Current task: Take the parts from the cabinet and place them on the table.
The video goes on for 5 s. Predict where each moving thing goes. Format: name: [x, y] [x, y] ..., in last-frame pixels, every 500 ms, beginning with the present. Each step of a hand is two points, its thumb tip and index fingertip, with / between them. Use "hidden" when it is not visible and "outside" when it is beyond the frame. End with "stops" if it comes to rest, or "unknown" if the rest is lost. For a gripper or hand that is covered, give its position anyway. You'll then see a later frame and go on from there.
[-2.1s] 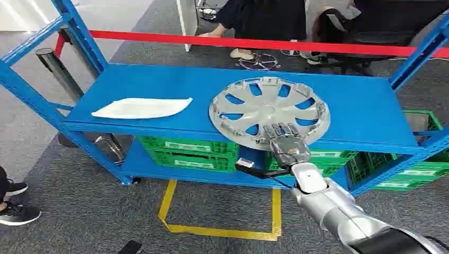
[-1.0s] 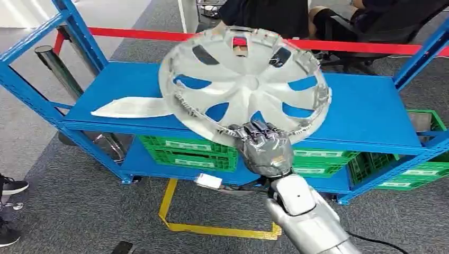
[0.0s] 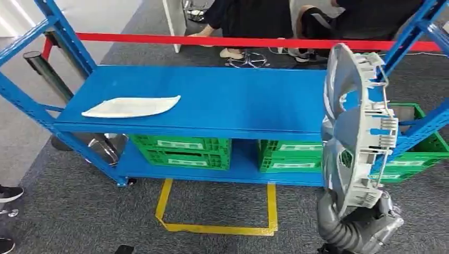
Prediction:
gray plastic hubcap: [354, 131] [356, 144] [370, 151] [394, 157] [411, 163] [434, 171] [442, 189] [442, 223] [429, 182] [417, 142] [427, 167]
right robot hand: [330, 192]/[359, 189] [335, 203]/[368, 202] [350, 208]/[382, 207] [375, 212]/[405, 209] [407, 217]/[431, 213] [433, 220]/[447, 223] [441, 224]/[448, 228] outside outside [369, 193]/[397, 194] [387, 203]/[416, 206]

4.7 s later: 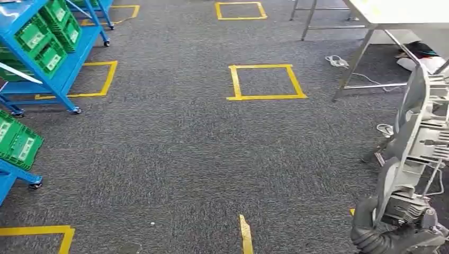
gray plastic hubcap: [418, 149] [433, 180] [440, 211] [443, 214] hidden hidden hidden [412, 163] [402, 165] [391, 168] [384, 169]
right robot hand: [372, 198]/[402, 199] [398, 207]/[426, 210] [417, 211]/[440, 215] [425, 210]/[445, 220] [431, 209]/[447, 222] [437, 210]/[448, 222] [443, 210]/[448, 223] [389, 207]/[415, 213] [361, 208]/[395, 207] [353, 209]/[389, 205] [347, 209]/[384, 203]

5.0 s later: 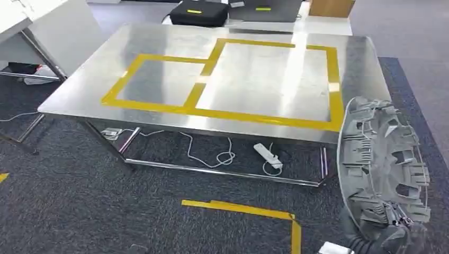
gray plastic hubcap: [384, 169] [387, 172] [383, 167] [381, 161] [380, 156] [371, 135] [281, 123] [247, 124] [245, 129] [245, 130] [249, 132]
right robot hand: [347, 209]/[384, 203] [350, 210]/[388, 205] [345, 207]/[383, 201] [355, 198]/[377, 188] [364, 190]/[372, 175] [352, 155]/[346, 143] [268, 146]/[256, 136] [238, 150]/[225, 140] [238, 159]/[224, 145] [240, 166]/[223, 152] [301, 205]/[319, 164]

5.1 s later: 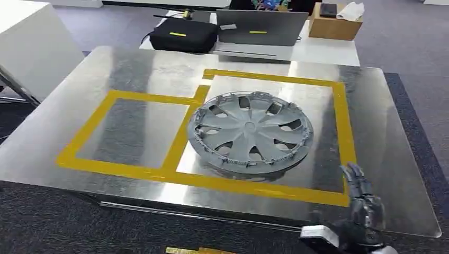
gray plastic hubcap: [250, 133] [223, 125] [202, 116] [173, 104] [173, 90] [181, 76] [190, 63] [198, 53] [229, 44] [272, 39] [329, 37]

